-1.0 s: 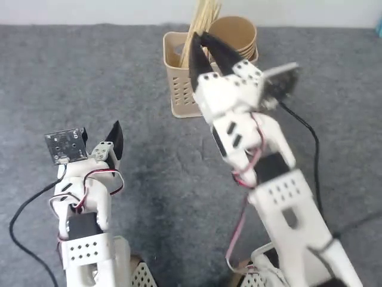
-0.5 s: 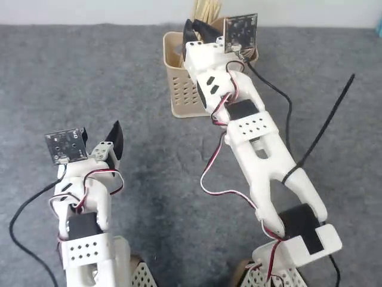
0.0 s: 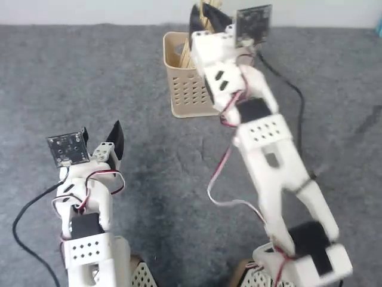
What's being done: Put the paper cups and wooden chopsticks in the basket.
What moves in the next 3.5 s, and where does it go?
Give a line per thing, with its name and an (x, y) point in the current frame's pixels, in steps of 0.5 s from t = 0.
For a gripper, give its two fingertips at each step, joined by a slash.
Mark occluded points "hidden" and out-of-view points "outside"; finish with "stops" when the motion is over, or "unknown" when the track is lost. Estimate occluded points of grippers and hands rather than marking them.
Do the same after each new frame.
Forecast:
left gripper: (85, 126)/(118, 120) (85, 127)/(118, 120) (89, 138)/(122, 131) (91, 148)/(125, 141) (98, 163)/(127, 157) (102, 180)/(118, 176) (104, 187)/(118, 183) (105, 188)/(118, 183)
right gripper: (195, 5)/(203, 3) (240, 37)/(244, 36) (298, 117)/(302, 115) (289, 168)/(293, 166) (288, 202)/(292, 201) (291, 206)/(295, 206) (291, 206)/(295, 206) (263, 200)/(267, 198)

